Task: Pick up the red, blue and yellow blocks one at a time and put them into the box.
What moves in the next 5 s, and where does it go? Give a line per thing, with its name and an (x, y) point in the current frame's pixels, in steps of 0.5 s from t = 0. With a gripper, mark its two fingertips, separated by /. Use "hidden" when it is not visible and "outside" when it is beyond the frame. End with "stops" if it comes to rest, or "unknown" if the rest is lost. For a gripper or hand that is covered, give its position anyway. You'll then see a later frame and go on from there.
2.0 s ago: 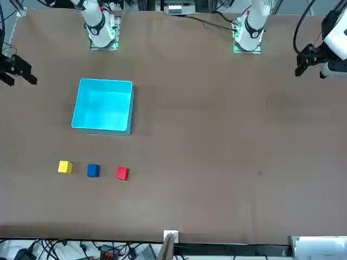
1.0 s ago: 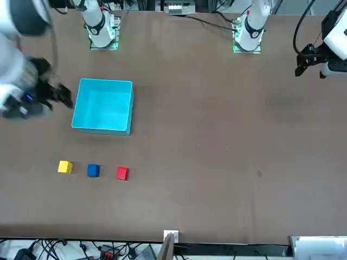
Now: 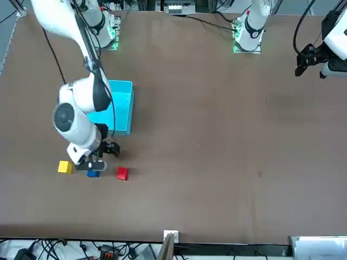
red block: (123, 173) (123, 173) (123, 173) (123, 173) (123, 173) (123, 173) (123, 173) (120, 171) (105, 151) (105, 119) (111, 107)
left gripper: (118, 156)/(101, 158) (126, 166)/(110, 167) (128, 171)/(114, 172) (130, 173)/(115, 174) (130, 174)/(116, 175) (130, 174)/(116, 174) (129, 173)/(117, 174) (127, 171)/(114, 171) (113, 151)/(99, 149) (112, 119)/(99, 117) (118, 107)/(105, 106)

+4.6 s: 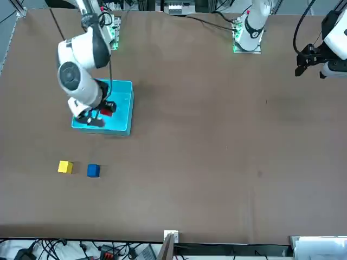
red block: (107, 110) (113, 106) (118, 104) (123, 105) stops
blue block: (93, 171) (93, 171) (93, 171) (93, 171) (93, 171) (93, 171) (93, 171) (93, 171) (93, 171) (92, 162) (91, 145)
left gripper: (114, 111)/(101, 109) (119, 106)/(107, 105) (124, 103)/(111, 103) (128, 103)/(114, 103) (105, 117)/(89, 118) (99, 147)/(82, 148) (97, 163)/(81, 164) (99, 167)/(84, 167) (101, 169)/(86, 170) (100, 161)/(86, 161) (98, 144)/(84, 144)

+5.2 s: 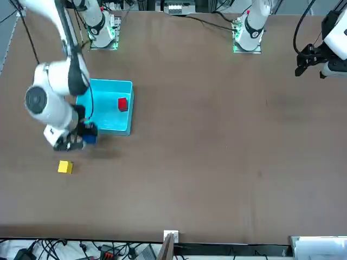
blue block: (90, 137) (101, 107) (107, 101) (111, 103) stops
yellow block: (65, 167) (65, 167) (65, 167) (65, 167) (65, 167) (65, 167) (65, 167) (65, 167) (65, 167) (65, 167) (68, 157)
left gripper: (97, 135)/(83, 135) (107, 105)/(95, 105) (113, 99)/(102, 100) (115, 99)/(101, 101) (94, 121)/(77, 122) (78, 145)/(60, 145) (70, 162)/(53, 164) (70, 166)/(54, 166) (72, 168)/(56, 168) (73, 168)/(58, 168) (75, 157)/(61, 157)

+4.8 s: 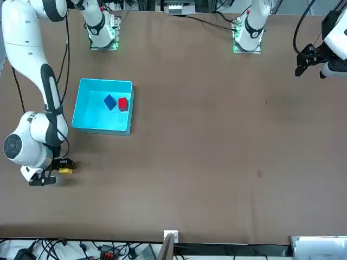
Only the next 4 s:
yellow block: (65, 167) (71, 146) (76, 124) (85, 106) (90, 100) (94, 100) (97, 101) stops
left gripper: (73, 167)/(59, 167) (78, 146)/(64, 146) (83, 124)/(69, 124) (92, 106)/(78, 106) (97, 100)/(84, 100) (98, 100)/(85, 100) (89, 101)/(72, 102) (66, 94)/(46, 95) (48, 87)/(27, 87)

